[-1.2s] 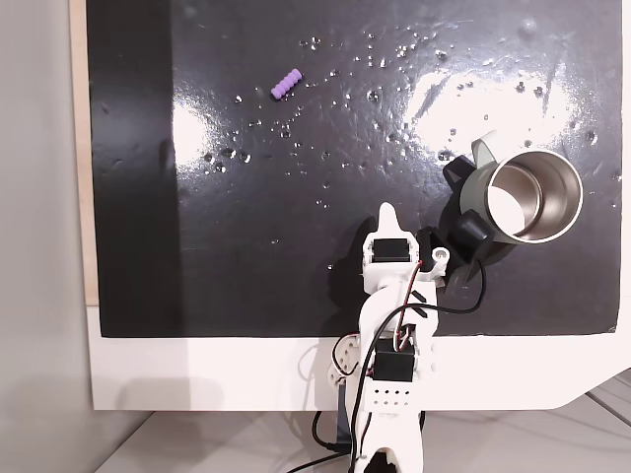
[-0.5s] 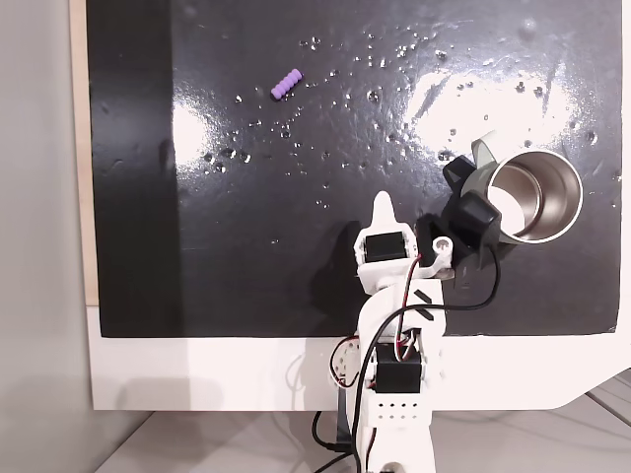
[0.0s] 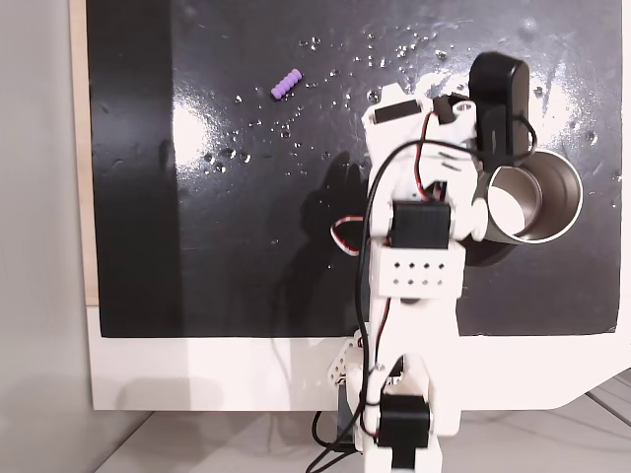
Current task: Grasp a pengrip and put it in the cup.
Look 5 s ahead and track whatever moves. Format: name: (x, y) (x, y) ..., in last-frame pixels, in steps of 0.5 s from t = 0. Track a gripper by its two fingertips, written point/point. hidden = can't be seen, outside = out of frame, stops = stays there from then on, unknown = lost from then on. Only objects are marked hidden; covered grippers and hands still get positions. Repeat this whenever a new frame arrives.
purple pen grip: (286, 84) hidden hidden hidden hidden hidden hidden hidden (515, 215) (514, 213) (514, 209)
gripper: (393, 102)/(390, 84) (357, 53)/(348, 23) (303, 62)/(289, 36) (301, 83)/(286, 58) (296, 93)/(289, 84) (295, 97)/(294, 96) (303, 109)/(302, 108) (424, 160)/(423, 158) (496, 211)/(496, 210) (570, 200)/(570, 198) (565, 196)/(564, 186)

